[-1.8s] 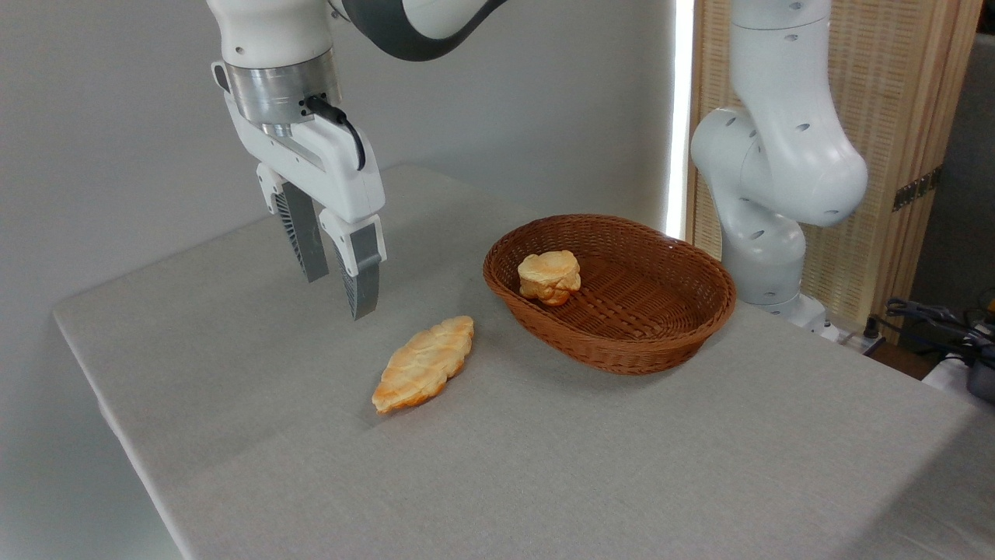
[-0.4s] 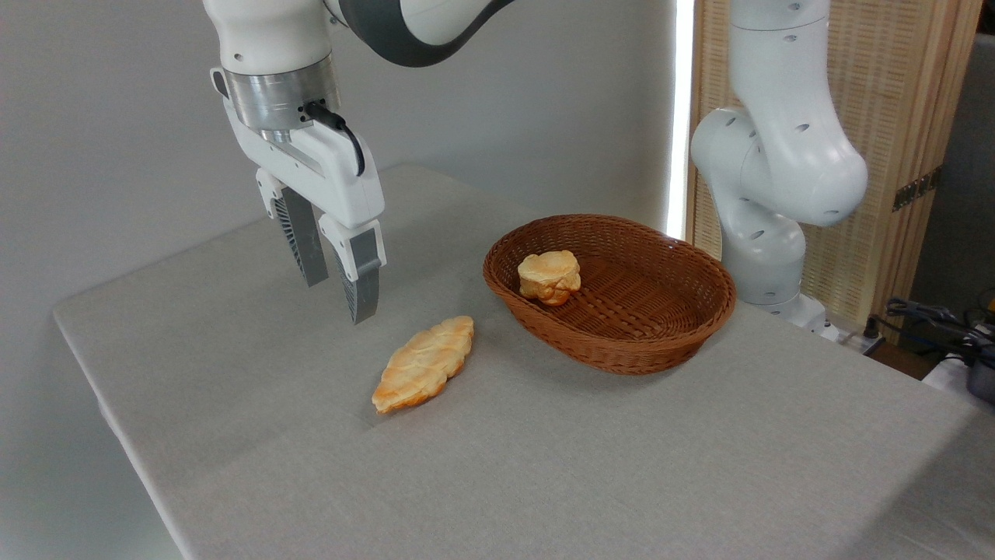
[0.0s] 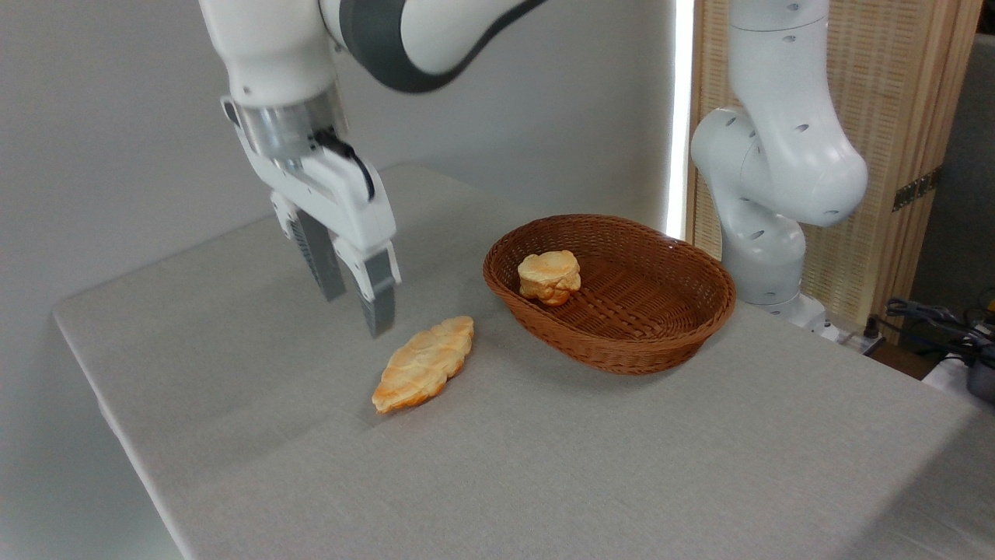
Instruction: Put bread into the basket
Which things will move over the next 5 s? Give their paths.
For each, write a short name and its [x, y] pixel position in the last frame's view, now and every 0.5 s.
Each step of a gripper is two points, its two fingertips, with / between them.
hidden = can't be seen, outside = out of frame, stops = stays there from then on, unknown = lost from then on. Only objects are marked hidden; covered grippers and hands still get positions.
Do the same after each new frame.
long golden bread: [423, 364] [423, 364] [423, 364] [424, 366] [424, 367] [428, 366] [426, 364] [426, 364] [426, 365] [407, 341] [431, 273]
white gripper with grey fingers: [336, 297]/[382, 333] [379, 353]/[435, 380] [382, 352]/[435, 380] [387, 356]/[437, 384] [390, 356]/[437, 386] [404, 359]/[451, 384] [403, 359]/[450, 385] [403, 359]/[448, 386] [405, 362]/[440, 381] [386, 334]/[420, 351] [407, 263]/[444, 283]

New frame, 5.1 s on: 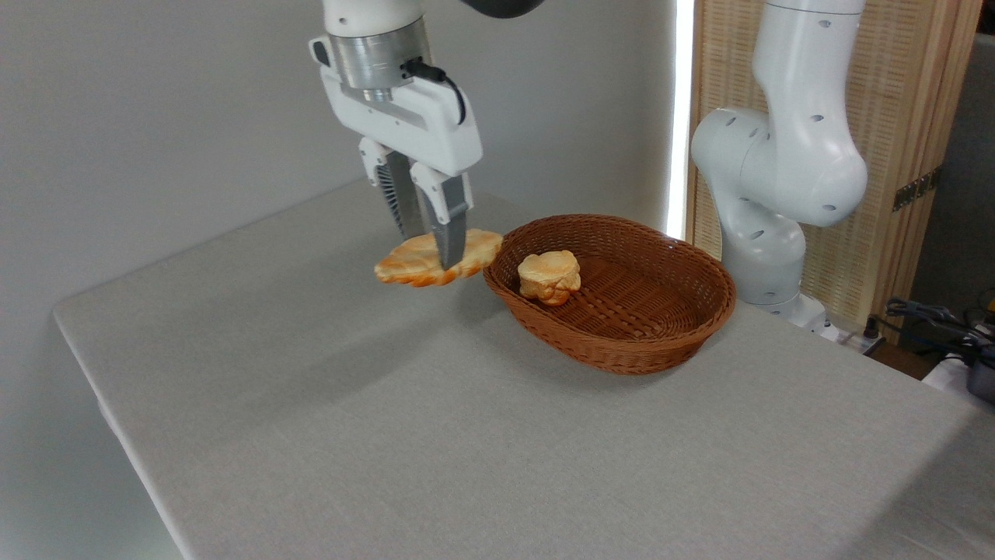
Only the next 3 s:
long golden bread: [438, 258] [527, 258] [577, 283] [578, 294] [577, 305] stops
white gripper with grey fingers: [414, 247]/[451, 268] [502, 244]/[538, 268] [554, 274]/[588, 296] [555, 273]/[593, 299] [535, 265]/[580, 298] [465, 264]/[513, 298] [398, 268]/[449, 302]

